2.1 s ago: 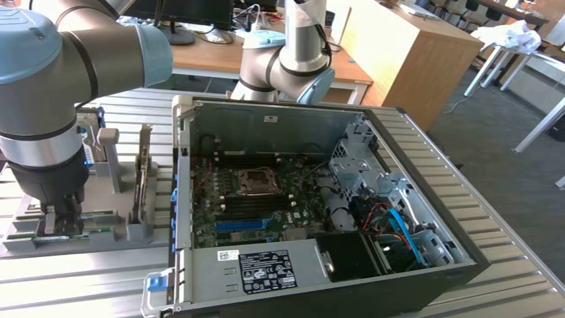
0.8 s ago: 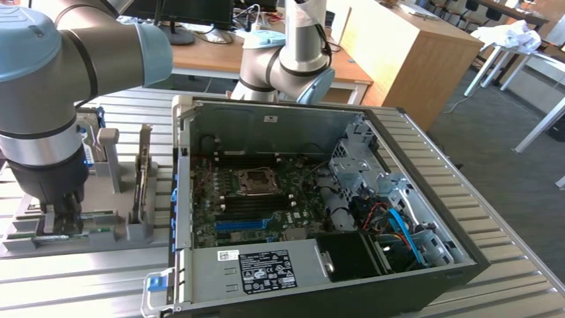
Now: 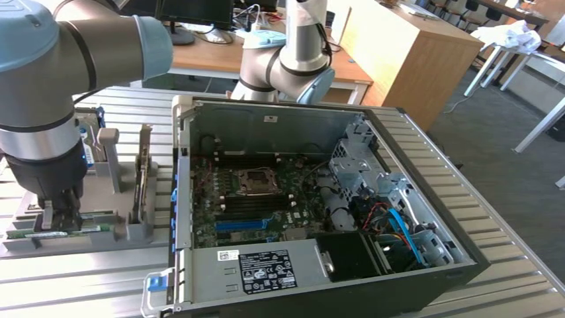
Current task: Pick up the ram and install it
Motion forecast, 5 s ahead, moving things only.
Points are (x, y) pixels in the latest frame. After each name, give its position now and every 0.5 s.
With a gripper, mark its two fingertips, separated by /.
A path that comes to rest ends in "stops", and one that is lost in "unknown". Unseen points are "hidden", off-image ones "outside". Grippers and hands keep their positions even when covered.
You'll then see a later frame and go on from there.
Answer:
green RAM stick: (58, 231) (57, 229) (57, 227) (55, 223) (54, 219) (52, 215) (50, 210) (48, 205) (46, 200) (44, 195) (43, 190)
gripper: (74, 229)/(73, 230) (73, 227)/(73, 228) (72, 224)/(71, 224) (71, 220)/(70, 221) (69, 216)/(69, 217) (68, 212)/(67, 212) (66, 207)/(66, 208) (65, 202)/(64, 203) (63, 197)/(63, 198) (61, 192)/(61, 193) (60, 187)/(59, 188)

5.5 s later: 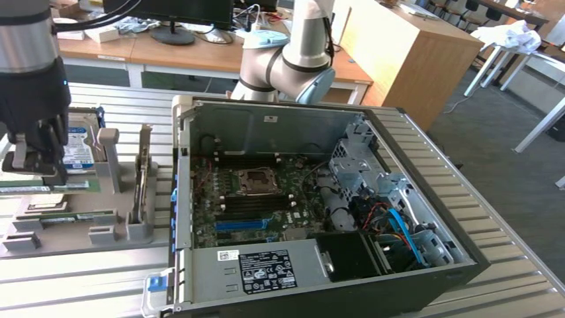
green RAM stick: (41, 185) (39, 180) (37, 175) (35, 171) (34, 168) (33, 165) (32, 162) (30, 160) (29, 156) stops
gripper: (58, 182)/(58, 183) (56, 177)/(56, 178) (55, 172)/(54, 173) (53, 168)/(53, 169) (52, 164)/(52, 165) (51, 161)/(50, 162) (49, 158)/(49, 158) (48, 154)/(48, 155) (47, 151)/(47, 152) (46, 149)/(46, 149) (45, 146)/(45, 147)

